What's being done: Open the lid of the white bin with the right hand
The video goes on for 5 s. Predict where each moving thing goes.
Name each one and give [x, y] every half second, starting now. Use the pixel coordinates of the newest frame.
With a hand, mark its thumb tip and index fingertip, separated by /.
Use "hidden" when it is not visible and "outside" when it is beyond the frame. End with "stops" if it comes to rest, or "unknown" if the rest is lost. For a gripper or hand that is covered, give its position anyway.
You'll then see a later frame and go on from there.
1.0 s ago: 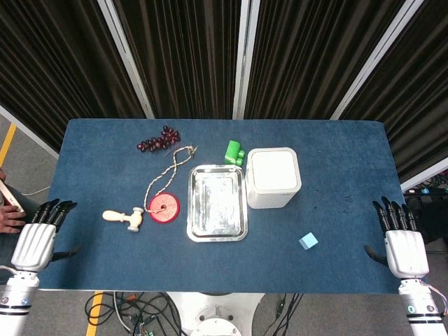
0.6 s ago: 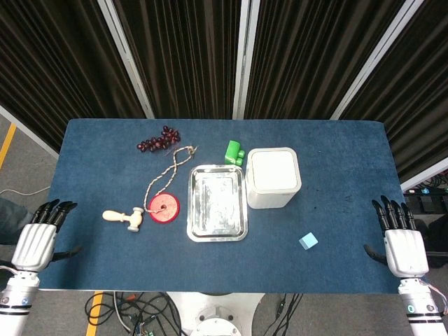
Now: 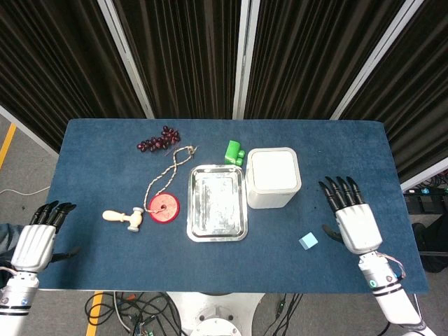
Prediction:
light blue cube: [308, 241] [308, 241] [308, 241] [308, 241] [308, 241] [308, 242] [306, 230] [299, 194] [286, 172] hidden [258, 184]
right robot hand: [323, 225]/[319, 182] [294, 220]/[283, 179] [292, 223]/[281, 181] [309, 232]/[302, 191] [327, 247]/[318, 206] [318, 252]/[308, 222] [308, 238]/[301, 219] [302, 203]/[295, 183] [290, 180]/[286, 152] [320, 200]/[321, 160] [359, 234]/[365, 192]

